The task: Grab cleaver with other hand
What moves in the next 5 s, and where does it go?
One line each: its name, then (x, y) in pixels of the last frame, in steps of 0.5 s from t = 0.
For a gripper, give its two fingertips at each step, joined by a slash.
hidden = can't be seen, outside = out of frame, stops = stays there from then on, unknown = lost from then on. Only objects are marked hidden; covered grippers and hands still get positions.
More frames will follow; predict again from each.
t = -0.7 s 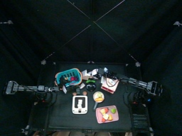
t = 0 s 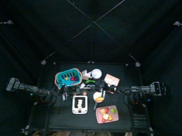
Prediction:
toy cleaver with dark handle: (87, 88) (87, 96) stops
robot's left gripper: (75, 89)/(75, 96) (75, 92)/(75, 99) (76, 96)/(75, 103) (76, 96)/(75, 103) (75, 100)/(72, 107) (75, 93)/(75, 100) (76, 94)/(75, 101) (75, 94)/(74, 101) (76, 94)/(73, 101) stops
robot's right gripper: (94, 90)/(94, 88) (92, 99)/(92, 97) stops

